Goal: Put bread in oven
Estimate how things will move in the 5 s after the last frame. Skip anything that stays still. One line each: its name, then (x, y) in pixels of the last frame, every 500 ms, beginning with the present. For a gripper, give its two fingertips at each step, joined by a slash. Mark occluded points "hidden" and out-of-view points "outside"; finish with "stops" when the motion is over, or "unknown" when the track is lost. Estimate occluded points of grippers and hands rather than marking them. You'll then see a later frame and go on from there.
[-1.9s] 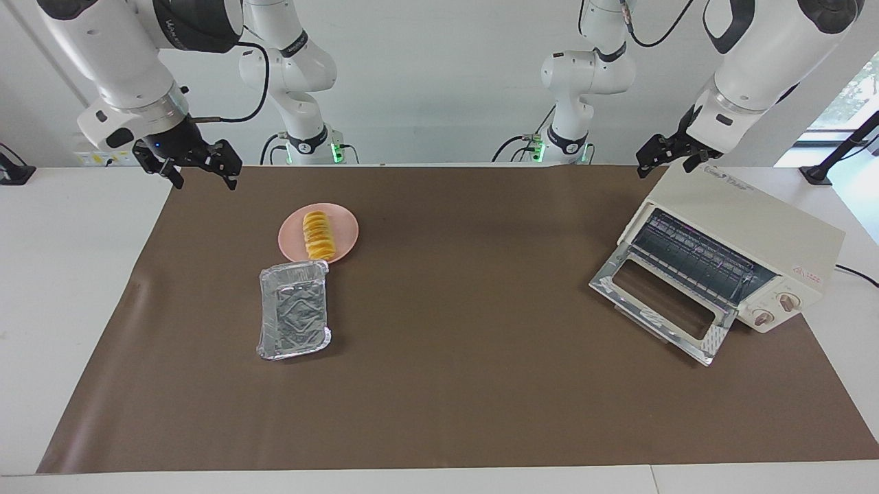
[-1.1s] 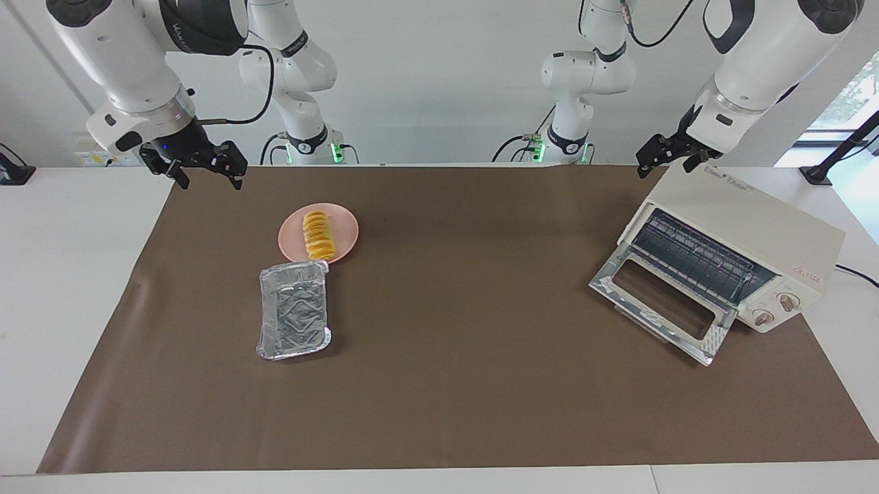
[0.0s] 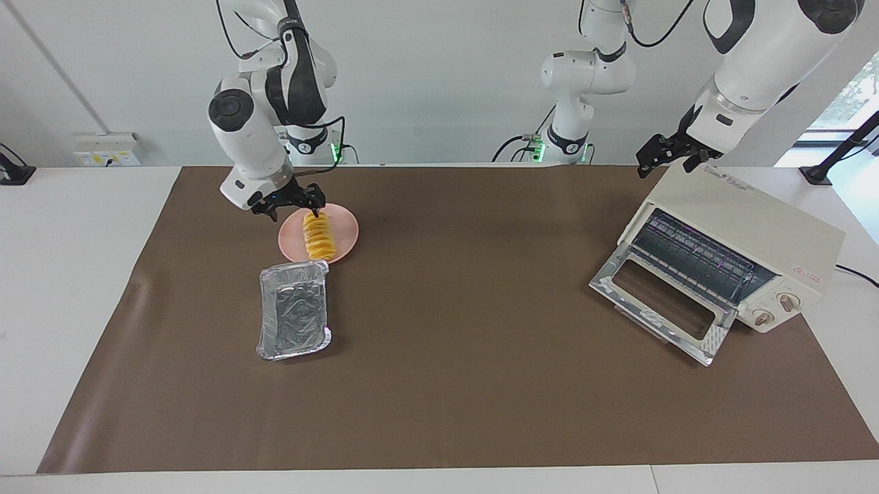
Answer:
yellow ridged bread: (319, 235) (319, 235) (319, 235) (319, 237) (318, 237) (299, 258) (279, 286) (292, 305) (305, 313) stops
robot's right gripper: (276, 218)/(314, 215) (300, 230)/(336, 225) (301, 229)/(336, 225) (308, 230)/(325, 228) (313, 222)/(317, 221) (272, 231)/(276, 230) (283, 282)/(286, 281) (291, 294)/(295, 293) (295, 300)/(303, 299) (262, 304)/(301, 296) (247, 307)/(286, 299)

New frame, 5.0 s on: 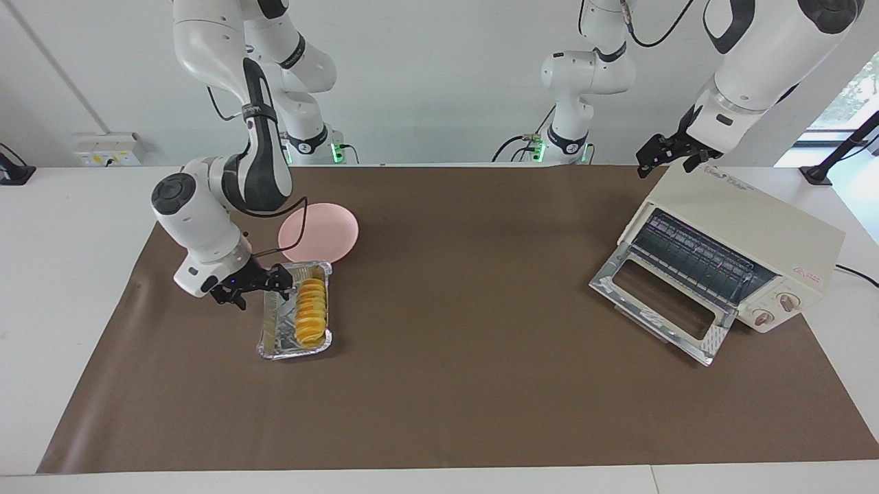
yellow ridged bread: (312, 312) (312, 312) (319, 313) (408, 306) (452, 311) (462, 313) stops
aluminium foil tray: (295, 310) (296, 310) (308, 311) (400, 304) (444, 309) (453, 310) stops
robot's left gripper: (644, 174)/(687, 169) (644, 174)/(687, 169) (644, 174)/(687, 169) (644, 174)/(687, 169) (644, 174)/(687, 169) (644, 174)/(687, 169) (644, 177)/(687, 172) (596, 191)/(641, 190) (481, 243)/(525, 245) (426, 282)/(468, 282) (401, 294)/(440, 293)
robot's right gripper: (247, 307)/(287, 299) (258, 310)/(277, 306) (294, 315)/(294, 314) (397, 300)/(397, 300) (423, 309)/(424, 309) (415, 313)/(428, 311) (348, 270)/(389, 266) (254, 202)/(301, 197) (206, 198)/(253, 196) stops

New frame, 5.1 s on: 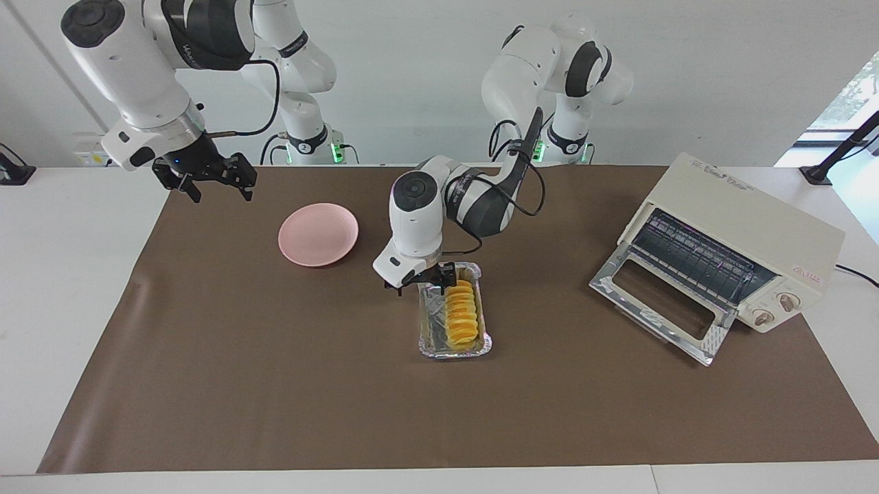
yellow ridged bread: (461, 313) (461, 313) (460, 313) (487, 305) (566, 295) (645, 286) (692, 276) (699, 274) (701, 267) (703, 260) (704, 254)
aluminium foil tray: (453, 310) (453, 310) (452, 310) (481, 303) (560, 296) (642, 288) (692, 278) (701, 277) (702, 269) (703, 262) (704, 257)
robot's left gripper: (401, 294)/(439, 293) (405, 299)/(429, 298) (419, 300)/(419, 300) (445, 294)/(445, 294) (523, 290)/(523, 290) (616, 299)/(616, 298) (655, 297)/(656, 296) (667, 295)/(667, 294) (668, 286)/(669, 286) (667, 277)/(667, 276) (669, 265)/(669, 265)

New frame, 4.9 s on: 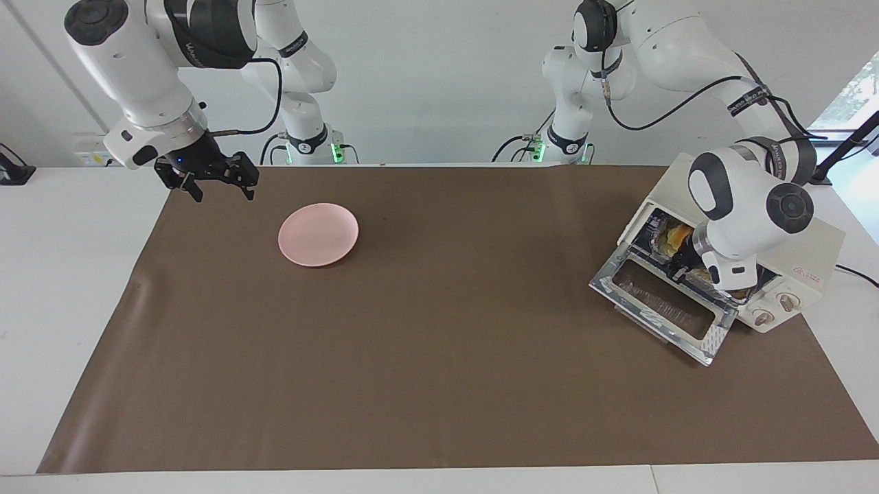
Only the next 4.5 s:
robot's left gripper: (669, 268)/(669, 267) (667, 264)/(667, 264) (664, 278)/(681, 259) (672, 288)/(703, 264) (669, 262)/(709, 245) (684, 198)/(727, 191) (670, 166)/(712, 163) (663, 180)/(707, 179) (663, 183)/(707, 185) (635, 188)/(680, 189)

